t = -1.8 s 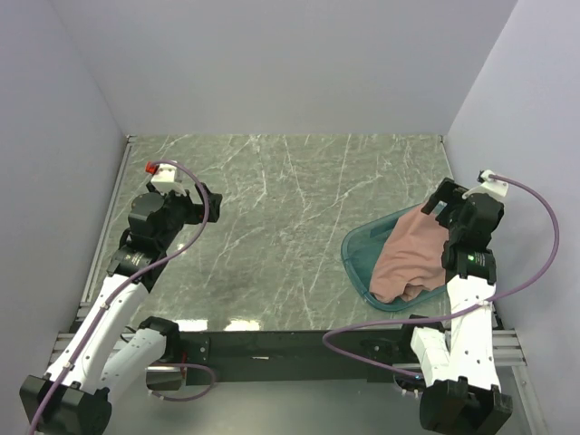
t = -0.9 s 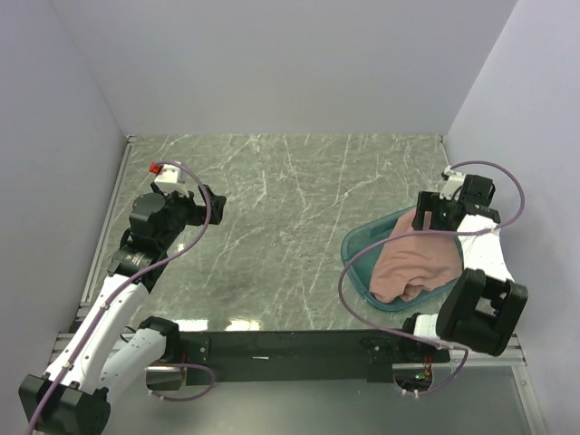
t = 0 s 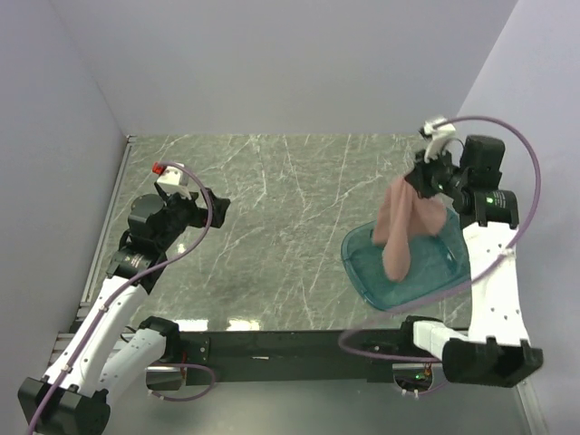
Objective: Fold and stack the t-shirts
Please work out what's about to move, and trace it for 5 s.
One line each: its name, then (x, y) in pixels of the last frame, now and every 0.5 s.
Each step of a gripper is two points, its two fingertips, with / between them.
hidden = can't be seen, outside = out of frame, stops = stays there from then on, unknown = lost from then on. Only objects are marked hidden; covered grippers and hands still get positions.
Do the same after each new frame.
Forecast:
pink t-shirt: (405, 217) (331, 249) (271, 275) stops
teal plastic bin: (402, 257) (402, 257) (402, 257) (402, 257) (402, 257) (393, 256) (385, 222) (395, 184) (402, 177) stops
robot's left gripper: (199, 194)/(229, 200) (184, 190)/(216, 196) (179, 189)/(212, 195) (187, 191)/(219, 198) (188, 191)/(220, 198) (189, 191)/(221, 199) (190, 192)/(222, 200) (193, 192)/(224, 200) (196, 194)/(227, 202) (209, 208)/(236, 209) (212, 250)/(229, 239)
robot's right gripper: (406, 176)/(406, 176) (330, 133)/(330, 133) (320, 199)/(339, 181) (359, 228)/(377, 214) (376, 242)/(376, 222) (376, 232)/(376, 226) (398, 188)/(401, 185) (430, 165)/(435, 164) (420, 167)/(441, 164) (340, 199)/(352, 184) (308, 245)/(314, 231)

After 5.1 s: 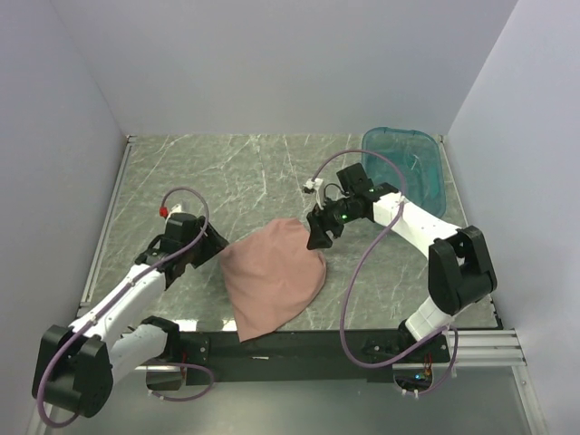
pink t-shirt: (271, 275) (271, 275) (266, 230) (241, 192) (248, 238) (251, 254) (251, 254) (251, 254) (251, 254) (248, 251) (247, 249)
robot's left gripper: (212, 253)/(227, 242) (223, 254)/(224, 254) (215, 207)/(215, 207) (176, 142)/(176, 142) (204, 246)/(222, 241) (210, 248)/(229, 234) (190, 228)/(202, 210) (196, 219)/(199, 215) (196, 220)/(204, 211) (195, 216)/(205, 204) (198, 214)/(202, 210)
robot's right gripper: (307, 247)/(314, 234) (300, 246)/(308, 235) (283, 185)/(283, 185) (320, 160)/(320, 160) (344, 254)/(351, 235) (314, 247)/(320, 238) (296, 240)/(302, 232) (295, 248)/(295, 248) stops

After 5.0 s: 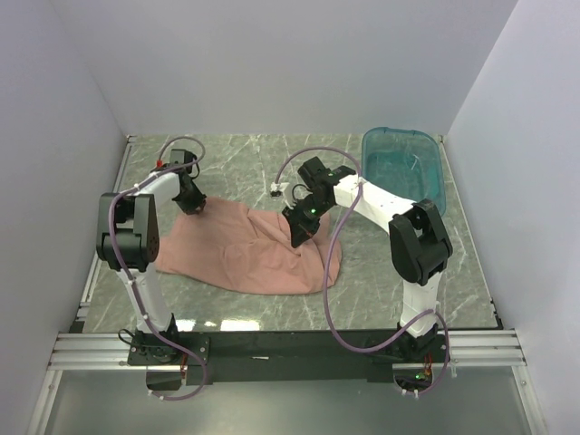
pink t-shirt: (246, 249) (248, 250) (262, 218) (267, 213) (271, 226) (277, 231) stops
robot's left gripper: (198, 214)/(202, 211) (201, 217)/(201, 217) (193, 158)/(193, 158) (188, 168)/(188, 168) (211, 245)/(213, 243) (209, 241)/(223, 229) (218, 235)/(233, 224) (228, 225)/(244, 214) (230, 218)/(247, 208) (230, 216)/(247, 206) (230, 213)/(247, 202)
robot's right gripper: (293, 246)/(293, 246) (295, 244)/(295, 244) (291, 161)/(291, 161) (326, 210)/(326, 210) (340, 283)/(340, 283) (344, 267)/(348, 257) (349, 254)/(355, 244) stops

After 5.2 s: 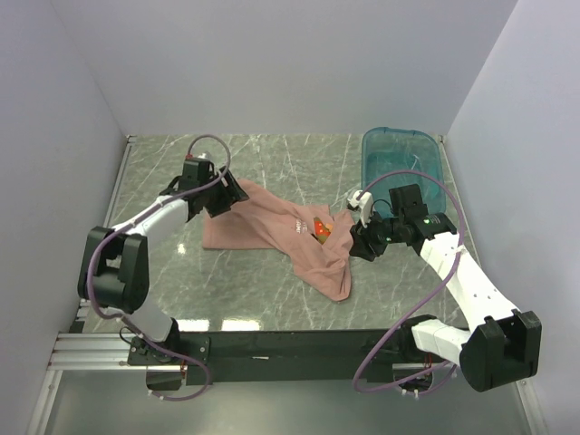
pink t-shirt: (280, 233) (280, 233) (280, 233) (280, 233) (280, 234) (281, 236) (275, 232) (251, 223) (231, 219) (238, 224) (238, 224)
robot's left gripper: (231, 208)/(248, 197) (219, 191)/(233, 180) (226, 195)/(230, 192) (221, 184)/(221, 184) (216, 189)/(216, 189) (217, 196)/(217, 196) (209, 197)/(209, 197) (184, 176)/(184, 176) (176, 163)/(176, 163) (179, 176)/(179, 176) (179, 179)/(179, 179)
robot's right gripper: (350, 253)/(355, 243) (350, 253)/(355, 243) (350, 253)/(356, 243) (347, 256)/(352, 246) (311, 273)/(313, 262) (302, 257)/(306, 250) (310, 244)/(310, 244) (331, 173)/(331, 173) (306, 206)/(308, 198) (267, 227)/(273, 215) (268, 230)/(271, 225)

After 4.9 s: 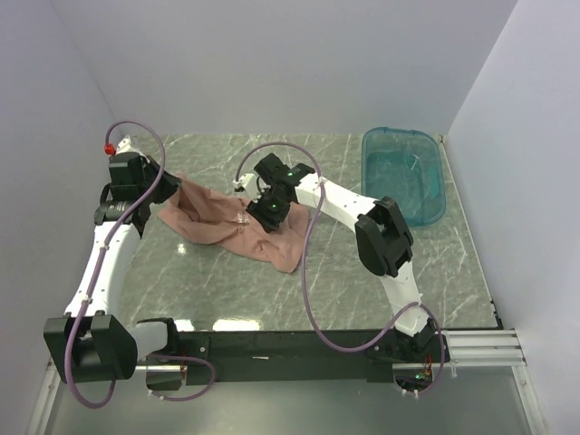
pink t-shirt: (238, 224) (240, 224) (250, 225) (256, 227) (254, 211) (245, 144) (262, 231) (266, 257) stops
robot's left gripper: (180, 180)/(180, 180) (177, 182)/(177, 182) (179, 207)/(193, 194) (194, 246)/(202, 232) (191, 199)/(191, 199) (161, 105)/(161, 105) (210, 252)/(210, 252) (197, 246)/(214, 235) (177, 221)/(197, 209) (160, 219)/(185, 207) (160, 218)/(185, 206)
robot's right gripper: (266, 232)/(272, 222) (276, 218)/(276, 218) (321, 212)/(321, 212) (322, 218)/(322, 218) (322, 183)/(322, 183) (358, 111)/(358, 111) (366, 273)/(366, 273) (357, 261)/(362, 246) (322, 210)/(328, 205) (316, 209)/(324, 202) (316, 211)/(324, 203)

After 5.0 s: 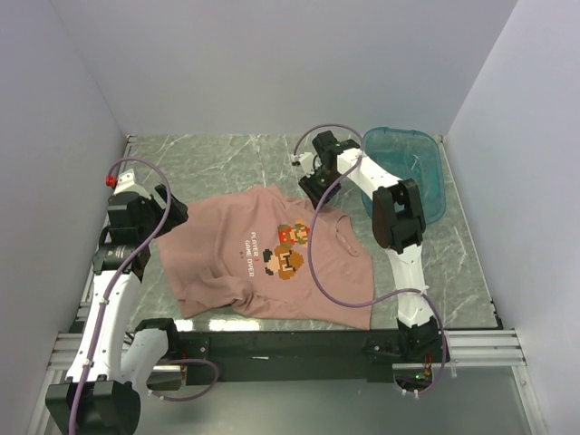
pink t-shirt: (266, 257) (266, 257) (267, 256) (266, 255) (264, 261) (261, 267) (259, 271) (259, 271) (260, 270) (263, 268) (264, 267)
robot's left gripper: (160, 218)/(185, 206) (160, 218)/(185, 206) (160, 218)/(185, 206) (160, 218)/(185, 206) (161, 217)/(185, 205) (161, 217)/(186, 205) (161, 217)/(186, 205) (161, 217)/(186, 205) (161, 217)/(186, 205) (157, 230)/(163, 220) (158, 204)/(162, 194)
robot's right gripper: (316, 211)/(323, 203) (317, 213)/(318, 212) (319, 198)/(319, 198) (322, 186)/(322, 186) (331, 287)/(331, 286) (320, 234)/(323, 228) (312, 241)/(318, 239) (310, 235)/(316, 233) (314, 234)/(314, 234) (317, 207)/(317, 207) (315, 207)/(315, 207)

